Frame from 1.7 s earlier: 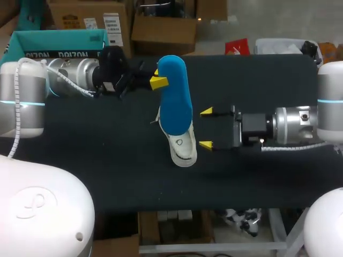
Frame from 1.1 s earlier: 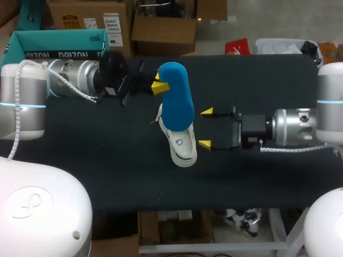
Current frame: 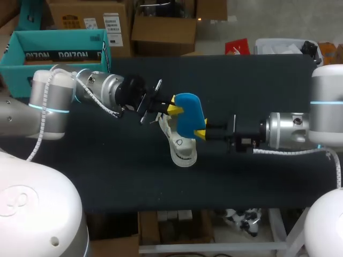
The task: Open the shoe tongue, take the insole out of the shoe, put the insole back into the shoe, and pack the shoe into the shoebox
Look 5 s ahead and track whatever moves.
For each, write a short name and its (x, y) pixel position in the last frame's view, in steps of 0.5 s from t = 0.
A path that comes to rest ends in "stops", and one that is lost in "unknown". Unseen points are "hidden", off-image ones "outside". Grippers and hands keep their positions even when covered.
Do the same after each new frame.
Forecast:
blue and white insole: (190, 116) (193, 119) (197, 122) (195, 127) (192, 133) (190, 134) (188, 133) (188, 133) (188, 133) (187, 132) (186, 130)
robot's left gripper: (179, 105) (175, 105) (157, 91) (156, 84) (156, 85) (157, 86) (163, 88) (162, 86) (162, 86) (162, 86) (164, 92)
robot's right gripper: (198, 130) (199, 131) (205, 133) (197, 137) (198, 144) (196, 145) (194, 143) (194, 142) (194, 142) (194, 142) (189, 141)

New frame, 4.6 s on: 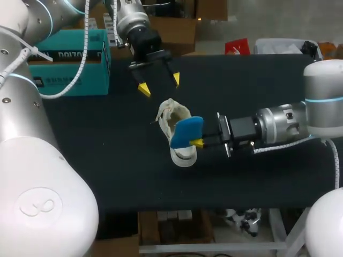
blue and white insole: (187, 132) (185, 130) (184, 127) (182, 126) (181, 127) (180, 128) (179, 130) (178, 131) (177, 130) (177, 128) (178, 131)
robot's left gripper: (163, 85) (162, 97) (161, 114) (163, 121) (168, 127) (173, 131) (173, 131) (170, 129) (167, 128) (171, 129) (175, 134)
robot's right gripper: (193, 141) (189, 140) (191, 138) (191, 134) (192, 137) (190, 137) (190, 137) (189, 138) (187, 137) (187, 137) (195, 140)

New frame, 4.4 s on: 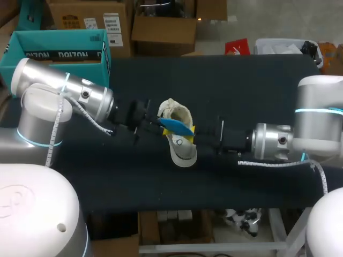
blue and white insole: (176, 127) (178, 130) (180, 133) (182, 135) stops
robot's left gripper: (170, 128) (174, 134) (177, 131) (174, 129) (173, 128) (171, 128) (173, 132) (175, 135) (174, 132) stops
robot's right gripper: (187, 136) (193, 139) (195, 142) (191, 140) (187, 140) (187, 140) (188, 140) (187, 143) (186, 139) (185, 137) (188, 138)

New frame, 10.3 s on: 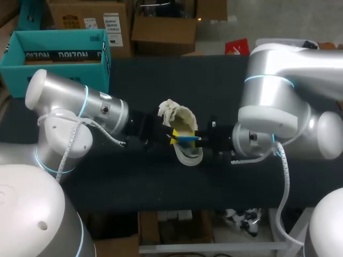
robot's left gripper: (175, 137) (177, 138) (179, 140) (181, 141) (176, 140) (179, 140) (178, 141) (180, 142) (181, 140) (180, 140) (175, 139)

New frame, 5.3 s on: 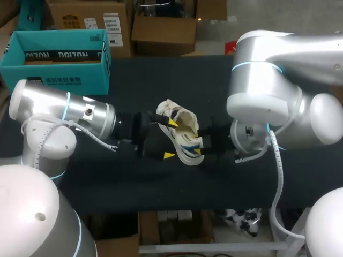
robot's left gripper: (171, 139) (160, 135) (145, 126) (139, 126) (138, 126) (135, 129) (135, 134) (138, 133) stops
robot's right gripper: (199, 145) (192, 142) (187, 148) (186, 148) (194, 138) (200, 131) (212, 127) (212, 127) (214, 124) (218, 120) (218, 119)

